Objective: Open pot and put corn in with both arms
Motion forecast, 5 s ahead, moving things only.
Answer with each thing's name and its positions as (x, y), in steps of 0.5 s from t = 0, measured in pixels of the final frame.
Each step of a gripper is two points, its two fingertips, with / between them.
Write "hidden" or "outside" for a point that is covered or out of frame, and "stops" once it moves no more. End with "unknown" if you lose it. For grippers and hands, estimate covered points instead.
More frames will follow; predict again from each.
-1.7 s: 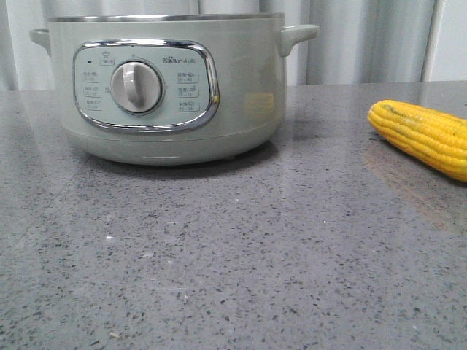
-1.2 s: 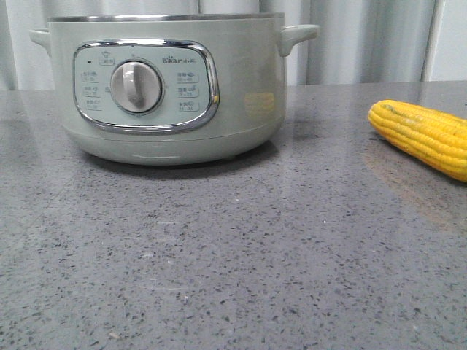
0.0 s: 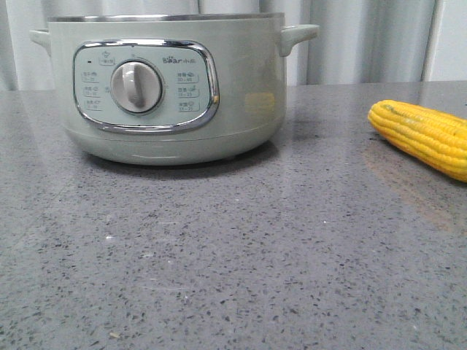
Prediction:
yellow corn cob: (426, 139) (426, 139) (427, 123) hidden hidden hidden hidden hidden hidden hidden hidden
right gripper: outside (410, 101)/(464, 67) (421, 125)/(456, 97) outside outside outside outside outside outside outside outside

